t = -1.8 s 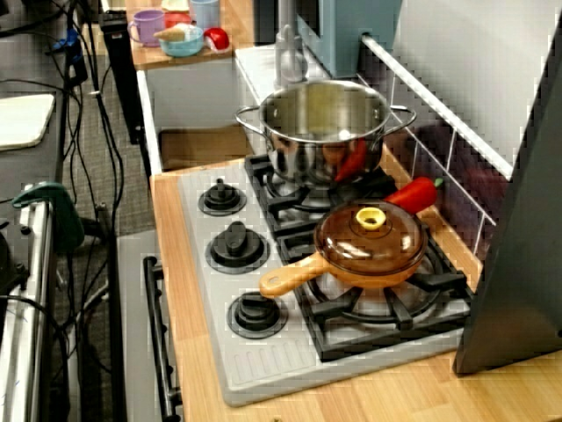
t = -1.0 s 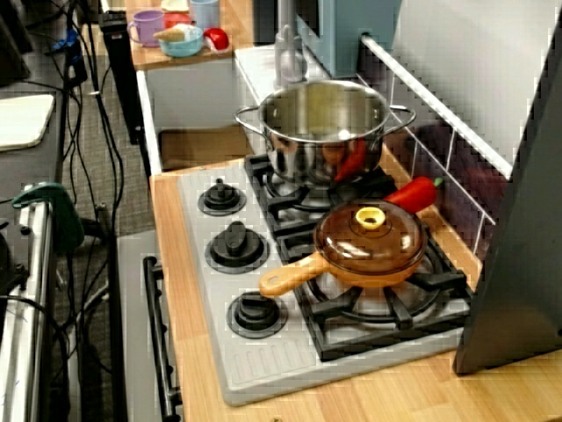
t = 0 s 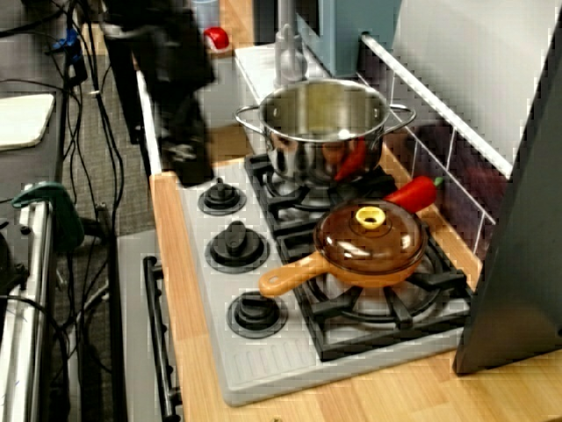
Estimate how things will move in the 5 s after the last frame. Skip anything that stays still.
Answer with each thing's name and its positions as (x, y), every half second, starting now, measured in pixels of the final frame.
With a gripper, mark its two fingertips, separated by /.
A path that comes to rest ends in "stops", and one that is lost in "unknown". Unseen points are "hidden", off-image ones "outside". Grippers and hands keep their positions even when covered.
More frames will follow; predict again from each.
black robot gripper: (197, 183)/(184, 164) (282, 174)/(266, 153) (318, 169)/(301, 148) (320, 179)/(304, 158) (330, 190)/(313, 169) (357, 205)/(338, 182) (379, 230)/(357, 201) (387, 240)/(363, 208) stops

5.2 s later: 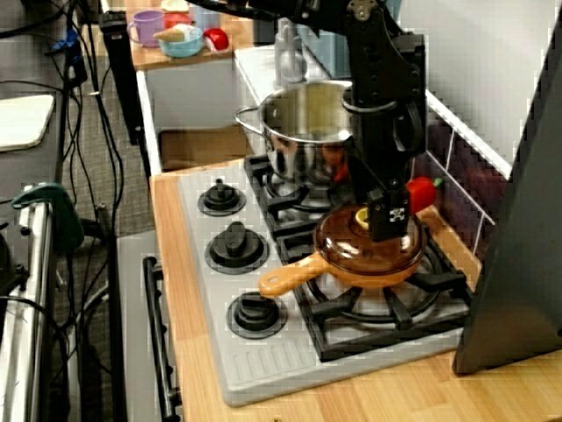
glass lid with yellow knob: (370, 236) (370, 236) (368, 239) (357, 242) (371, 201) (369, 156) (349, 114) (328, 101) (308, 105) (284, 91) (274, 91)
orange frying pan: (358, 251) (358, 251) (356, 253) (344, 255) stops
black robot gripper: (390, 237)/(365, 206) (388, 242)/(365, 209) (381, 237)/(365, 215) (367, 236)/(355, 219) (378, 191)/(364, 176) (376, 142)/(360, 130) (356, 98)/(340, 89) (333, 85)/(318, 76) (312, 91)/(298, 82) (287, 77)/(274, 70) (276, 77)/(263, 70)

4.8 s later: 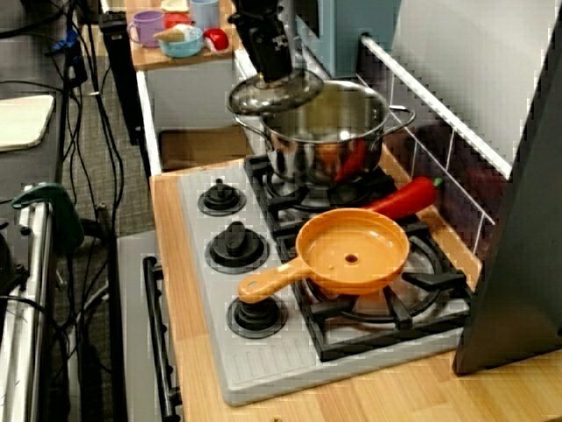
glass lid with yellow knob: (276, 91) (272, 90) (268, 92) (268, 100) (272, 107) (278, 108) (279, 108) (268, 113) hidden hidden hidden
steel pot: (324, 132) (324, 132) (324, 132) (326, 132) (328, 132) (334, 130) stops
black robot gripper: (278, 77)/(264, 70) (274, 77)/(260, 70) (270, 80)/(256, 73) (270, 89)/(257, 80) (275, 98)/(261, 88) (285, 104)/(262, 88) (287, 106)/(262, 89) (302, 99)/(274, 84) (310, 96)/(281, 82) (316, 96)/(286, 82) (313, 99)/(284, 85)

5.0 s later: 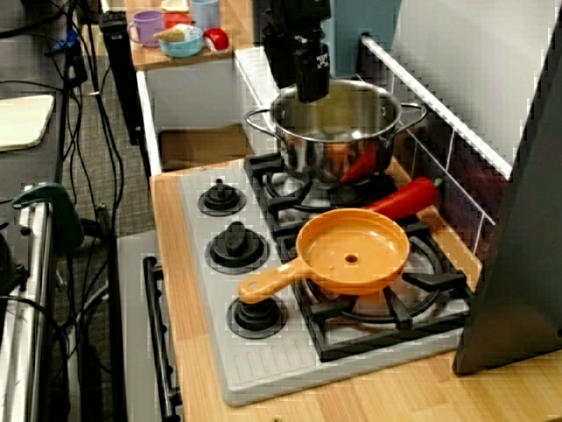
steel pot: (335, 130) (335, 130) (335, 130) (335, 130) (335, 130) (335, 130) (335, 130) (331, 129) (323, 128) stops
black robot gripper: (313, 99)/(284, 85) (319, 90)/(288, 76) (344, 94)/(318, 77) (355, 100)/(337, 80) (352, 113)/(339, 91) (348, 130)/(338, 105) (345, 141)/(338, 113) (336, 149)/(330, 123) (327, 155)/(321, 128) (324, 155)/(318, 128) (324, 149)/(313, 125)

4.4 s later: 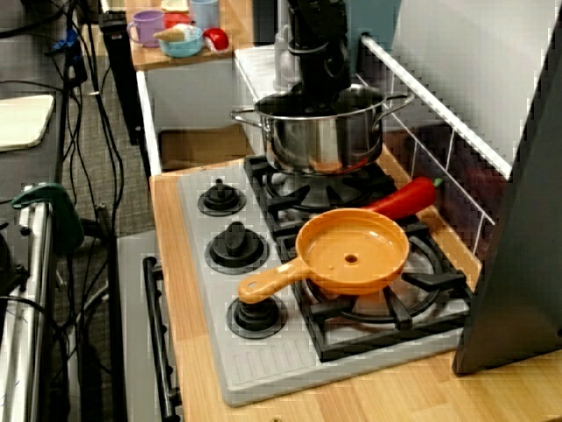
black robot gripper: (324, 156)/(319, 129) (324, 150)/(314, 125) (324, 145)/(309, 122) (324, 139)/(305, 118) (329, 135)/(308, 115) (335, 130)/(312, 112) (341, 126)/(317, 110) (344, 125)/(322, 112) (351, 132)/(329, 119) (353, 140)/(331, 128) (344, 141)/(323, 132)

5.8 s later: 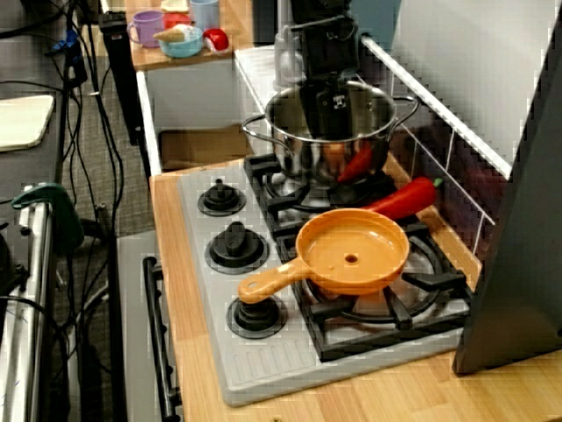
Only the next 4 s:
yellow corn cob: hidden hidden hidden hidden hidden (337, 153) (336, 142) (336, 127) (340, 112)
black robot gripper: (337, 141)/(316, 134) (339, 142)/(317, 134) (345, 150)/(321, 142) (352, 159)/(326, 150) (353, 165)/(328, 155) (347, 165)/(330, 153) (344, 155)/(327, 137) (342, 141)/(324, 119) (346, 124)/(326, 104)

